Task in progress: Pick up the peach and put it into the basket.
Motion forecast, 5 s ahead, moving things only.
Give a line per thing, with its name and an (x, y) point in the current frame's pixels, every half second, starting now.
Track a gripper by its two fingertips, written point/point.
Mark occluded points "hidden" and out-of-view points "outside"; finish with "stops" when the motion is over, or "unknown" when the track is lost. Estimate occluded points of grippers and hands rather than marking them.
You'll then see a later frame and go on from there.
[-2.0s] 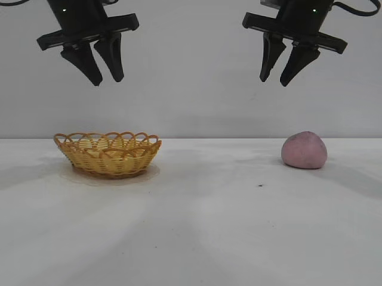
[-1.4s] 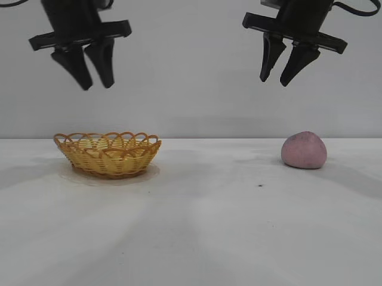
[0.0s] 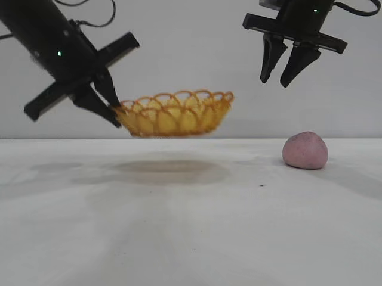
yellow wicker basket: (173, 114) (185, 160) stops
pink peach: (304, 151) (304, 151) (304, 151) (304, 151) (304, 151) (304, 151) (304, 151) (304, 151) (300, 148) (246, 104) (191, 119)
robot's left gripper: (128, 124)/(128, 124) (136, 168)/(139, 166) (127, 164)/(143, 152) (68, 127)/(86, 119) outside/(8, 98) outside stops
robot's right gripper: (264, 85)/(278, 89) (264, 85)/(278, 89) (264, 85)/(279, 89) (263, 85)/(278, 89) (262, 85)/(277, 89) (262, 86)/(277, 90) (263, 86)/(277, 90) (275, 93)/(291, 95) (293, 147)/(306, 147) (266, 100)/(266, 100) (186, 111)/(186, 111)

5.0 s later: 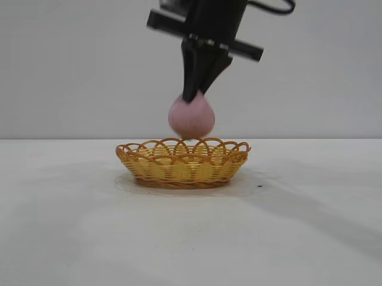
pink peach: (192, 116) (181, 146) (179, 153) stops
robot's right gripper: (188, 103)/(188, 103) (171, 138)/(190, 141) (245, 85)/(267, 89) (366, 104)/outside (380, 71)/outside outside stops

